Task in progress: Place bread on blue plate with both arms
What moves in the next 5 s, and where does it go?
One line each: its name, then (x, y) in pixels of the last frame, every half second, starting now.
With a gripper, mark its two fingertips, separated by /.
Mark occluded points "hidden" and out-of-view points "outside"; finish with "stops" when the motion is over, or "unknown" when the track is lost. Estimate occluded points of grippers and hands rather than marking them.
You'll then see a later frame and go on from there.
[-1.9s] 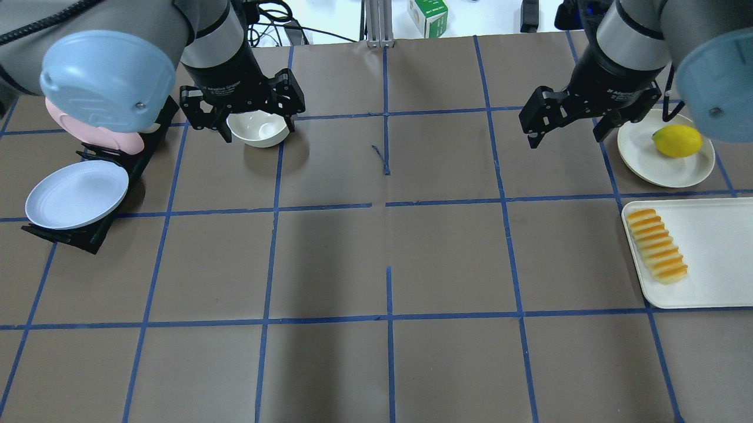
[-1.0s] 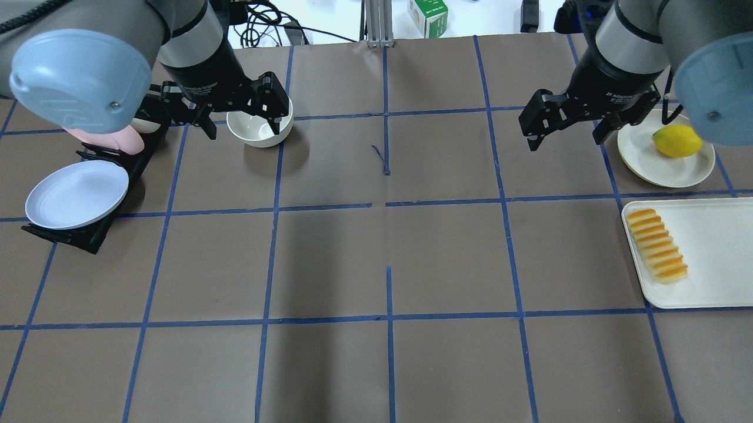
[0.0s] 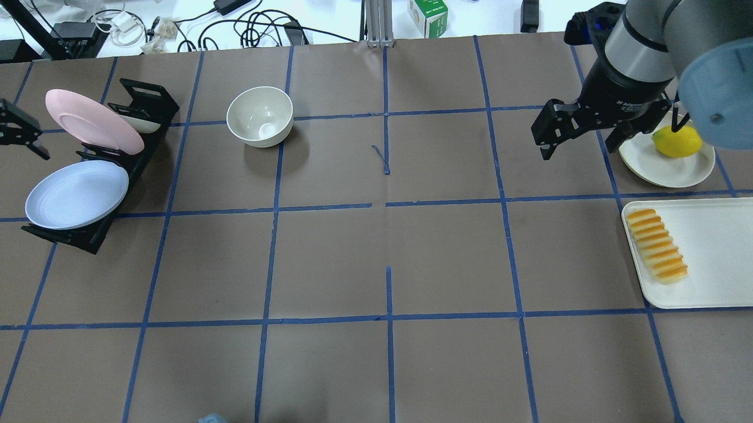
blue plate: (77, 194) (77, 194) (77, 194) (77, 194) (77, 194) (70, 202) (64, 213) (62, 219) (141, 198) (242, 177) (347, 182)
ridged bread loaf: (657, 244) (657, 244) (657, 244) (657, 244) (657, 244) (656, 244) (663, 235) (678, 217) (663, 190) (639, 169) (598, 168)
robot's left gripper: outside/(45, 155) outside/(24, 191) outside/(35, 195) (12, 219)/(41, 204) (24, 219)/(37, 212) (25, 219)/(25, 219) (8, 229)/(8, 229) (1, 230)/(1, 230) (53, 217)/(53, 217) (183, 175)/(183, 175) (313, 188)/(313, 188)
robot's right gripper: (545, 154)/(605, 149) (587, 180)/(644, 177) (628, 210)/(679, 206) (642, 243)/(686, 235) (640, 259)/(681, 251) (641, 258)/(681, 250) (651, 253)/(668, 250) (676, 227)/(682, 226) (673, 202)/(679, 200) (638, 180)/(643, 179) (600, 178)/(606, 177)

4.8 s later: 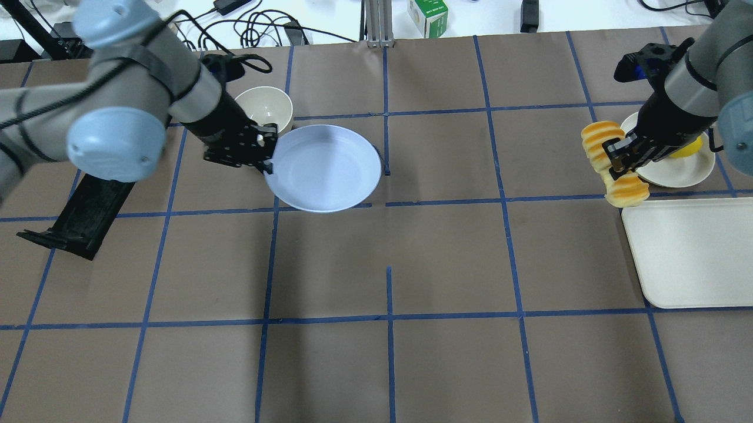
blue plate: (322, 168) (377, 198) (383, 205) stops
ridged bread loaf: (614, 163) (579, 174) (524, 184) (468, 194) (410, 187) (388, 196) (390, 203) (395, 210) stops
robot's left gripper: (263, 171)/(263, 171) (334, 200)/(334, 200) (331, 207)/(343, 206) (292, 185)/(333, 185) (248, 153)/(301, 154) (224, 142)/(284, 139) stops
robot's right gripper: (616, 176)/(621, 174) (580, 185)/(585, 184) (519, 196)/(525, 195) (468, 204)/(473, 204) (410, 198)/(415, 198) (385, 204)/(389, 204) (375, 207)/(394, 208) (364, 181)/(407, 185) (382, 160)/(428, 161) (437, 115)/(488, 114) (473, 109)/(530, 102)

